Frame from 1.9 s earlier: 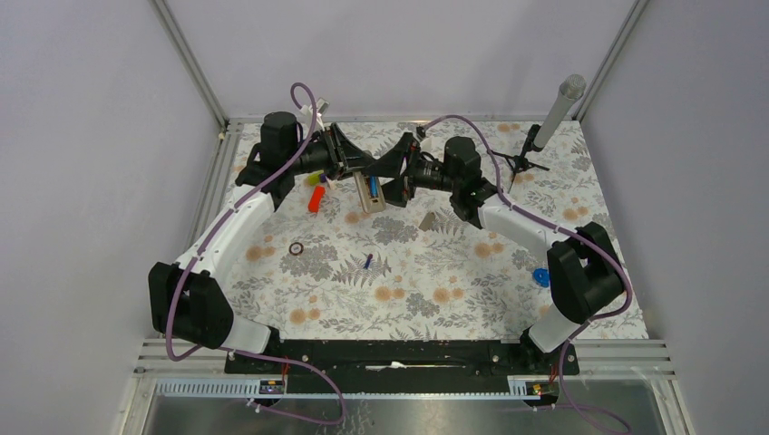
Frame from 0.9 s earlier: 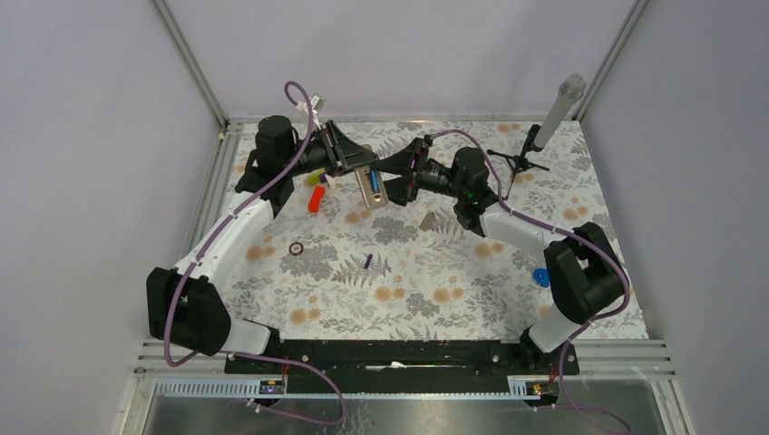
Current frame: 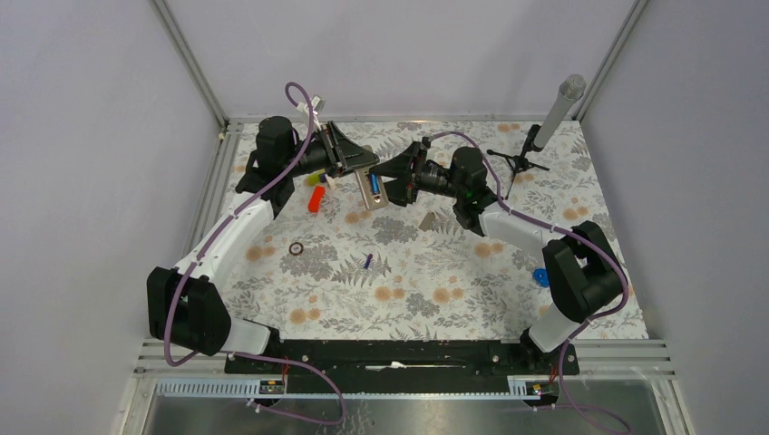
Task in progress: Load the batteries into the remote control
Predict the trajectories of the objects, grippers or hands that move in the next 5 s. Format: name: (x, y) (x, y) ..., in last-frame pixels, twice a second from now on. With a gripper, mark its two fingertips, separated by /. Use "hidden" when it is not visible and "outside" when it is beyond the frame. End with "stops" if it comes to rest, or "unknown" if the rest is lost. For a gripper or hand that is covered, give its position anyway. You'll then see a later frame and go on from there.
beige remote control: (370, 185) (369, 189) (369, 191) (368, 187) (367, 183) (360, 182) (354, 185) (347, 188) (345, 190) (344, 187) (325, 185)
robot's left gripper: (375, 159)/(378, 157) (375, 165)/(377, 162) (375, 168)/(378, 165) (376, 165)/(378, 161) (375, 159)/(377, 154) (357, 149)/(360, 146) (342, 149)/(345, 150) (352, 167)/(354, 167) (354, 168)/(355, 168) (352, 165)/(354, 165) (329, 156)/(334, 155)
robot's right gripper: (370, 171)/(369, 188) (366, 176)/(368, 191) (367, 179)/(369, 192) (368, 179)/(369, 187) (367, 169)/(371, 187) (382, 170)/(392, 180) (377, 216)/(397, 214) (355, 183)/(369, 174) (345, 191)/(357, 184) (344, 186)/(349, 183) (346, 187)/(365, 179)

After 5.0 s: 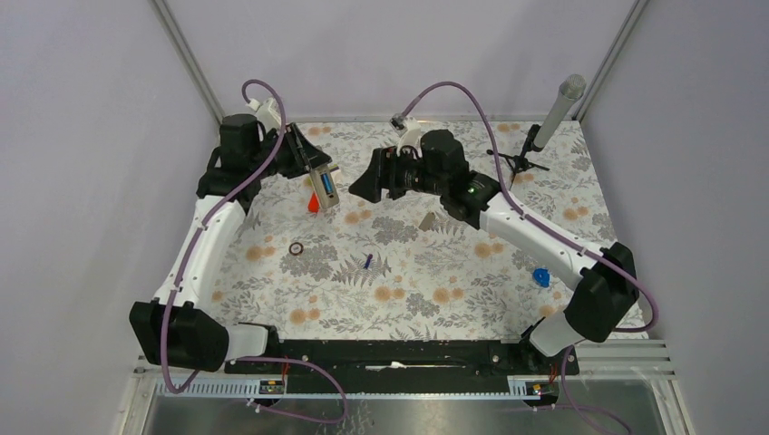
beige remote control: (323, 185) (314, 193) (304, 201) (296, 208) (296, 208) (296, 208) (316, 201) (345, 190) (370, 182) (387, 177) (394, 175)
small blue battery: (368, 261) (368, 261) (368, 262) (370, 263) (373, 263) (375, 262) hidden hidden hidden (396, 175) (397, 175)
robot's left gripper: (324, 159)/(330, 157) (288, 165)/(295, 162) (288, 180)/(294, 177) (289, 183)/(295, 180) (289, 183)/(295, 180) (289, 183)/(296, 180) (300, 179)/(307, 177) (346, 169)/(350, 167) (380, 155)/(382, 153) (394, 149)/(395, 146) (402, 148)/(402, 145)
robot's right gripper: (350, 189)/(369, 182) (359, 247)/(382, 243) (366, 259)/(377, 257) (368, 260)/(376, 259) (371, 260)/(375, 259) (375, 263)/(378, 262) (385, 258)/(387, 257) (394, 189)/(396, 188) (387, 186)/(388, 185) (389, 170)/(390, 170) (399, 178)/(400, 177)

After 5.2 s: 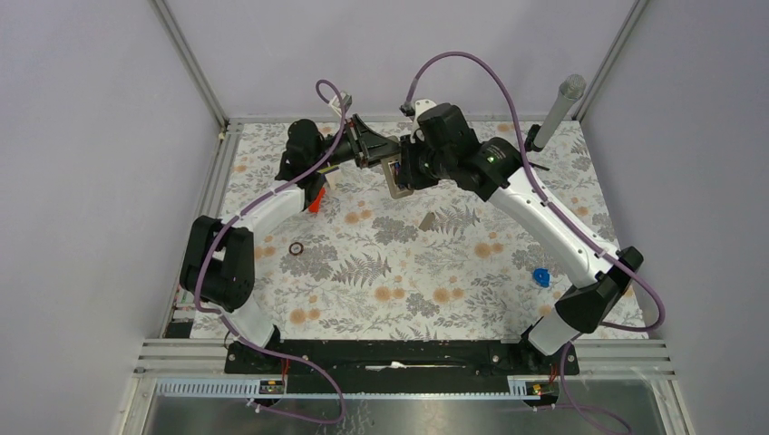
beige remote control: (394, 174) (394, 175) (394, 180) (395, 179) (394, 176) (390, 162) (386, 148) (384, 142) stops
small blue battery: (398, 175) (398, 178) (399, 184) (399, 183) (398, 179) (394, 163) (389, 147) (387, 140) stops
robot's left gripper: (402, 149)/(403, 146) (402, 152)/(403, 148) (401, 159)/(402, 155) (401, 161)/(402, 156) (401, 160)/(402, 155) (398, 148)/(398, 142) (391, 131)/(388, 124) (390, 126)/(387, 119) stops
robot's right gripper: (399, 179)/(401, 178) (395, 179)/(400, 177) (396, 179)/(398, 178) (394, 178)/(398, 177) (391, 170)/(401, 170) (391, 152)/(413, 154) (391, 145)/(420, 150) (382, 148)/(403, 154) (389, 136)/(409, 145) (393, 138)/(403, 143) (388, 142)/(398, 147)

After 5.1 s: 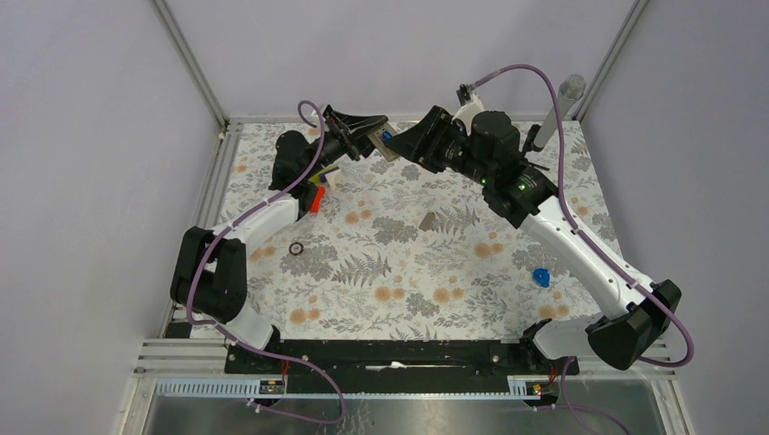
small blue battery: (387, 138) (387, 139) (387, 139) (389, 143) (392, 149) (393, 152) (392, 153) (390, 150) (388, 146) stops
robot's right gripper: (386, 141)/(400, 148) (387, 142)/(398, 148) (386, 144)/(394, 149) (382, 147)/(391, 154) (377, 149)/(395, 163) (386, 148)/(395, 157) (384, 151)/(391, 157) (389, 142)/(401, 156) stops

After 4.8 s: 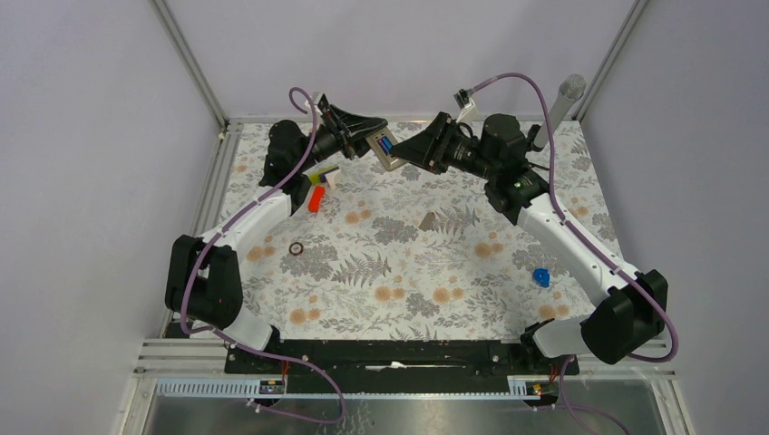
beige remote control: (384, 147) (384, 147) (384, 148) (382, 151) (379, 151) (379, 151) (357, 158) (342, 172) stops
small blue battery: (387, 144) (387, 144) (386, 146) (384, 149) (381, 150) (380, 150) (360, 156) (346, 170) (343, 168) (345, 172) (345, 174)
beige battery cover: (428, 221) (428, 221) (428, 221) (428, 221) (428, 221) (428, 221) (428, 221) (428, 221) (428, 221) (432, 237) (429, 242)
robot's left gripper: (388, 127)/(386, 121) (388, 129)/(386, 122) (387, 130)/(386, 124) (383, 132)/(383, 128) (383, 129)/(383, 125) (382, 129)/(383, 125) (356, 134)/(359, 130) (339, 150)/(342, 146) (335, 148)/(338, 144) (337, 151)/(340, 147) (337, 154)/(340, 150)
robot's right gripper: (391, 149)/(397, 153) (390, 148)/(398, 152) (389, 151)/(396, 154) (383, 151)/(402, 159) (380, 159)/(393, 162) (379, 159)/(395, 163) (404, 163)/(429, 169) (421, 209)/(450, 214) (429, 210)/(453, 211) (439, 231)/(461, 229) (441, 248)/(460, 245)

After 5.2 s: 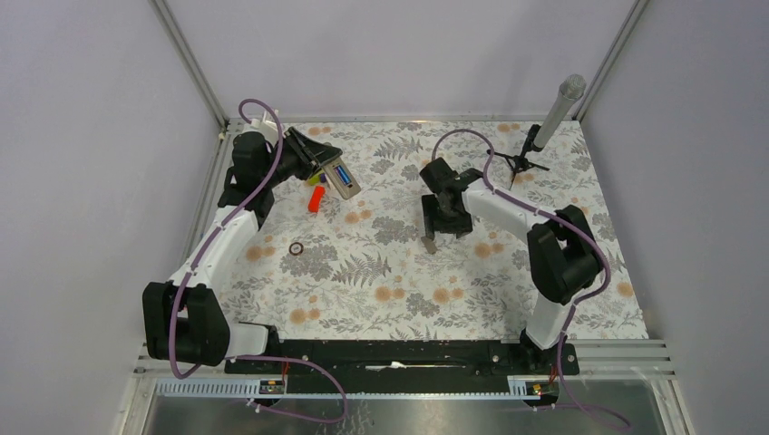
beige remote control: (341, 177) (340, 176) (339, 176) (338, 174) (340, 177) (355, 187) (376, 201) stops
small blue battery: (345, 175) (344, 174) (343, 173) (341, 172) (343, 176) (359, 186) (381, 201) hidden hidden hidden hidden
robot's left gripper: (337, 154)/(340, 150) (336, 153)/(339, 150) (334, 152)/(337, 148) (333, 152)/(336, 148) (333, 153)/(336, 149) (362, 172)/(366, 168) (379, 178)/(382, 176) stops
robot's right gripper: (433, 238)/(456, 236) (418, 246)/(440, 240) (424, 249)/(439, 244) (427, 252)/(439, 248) (428, 250)/(435, 247) (400, 222)/(408, 218) (386, 205)/(393, 201) (385, 210)/(393, 206) (381, 210)/(389, 206) stops

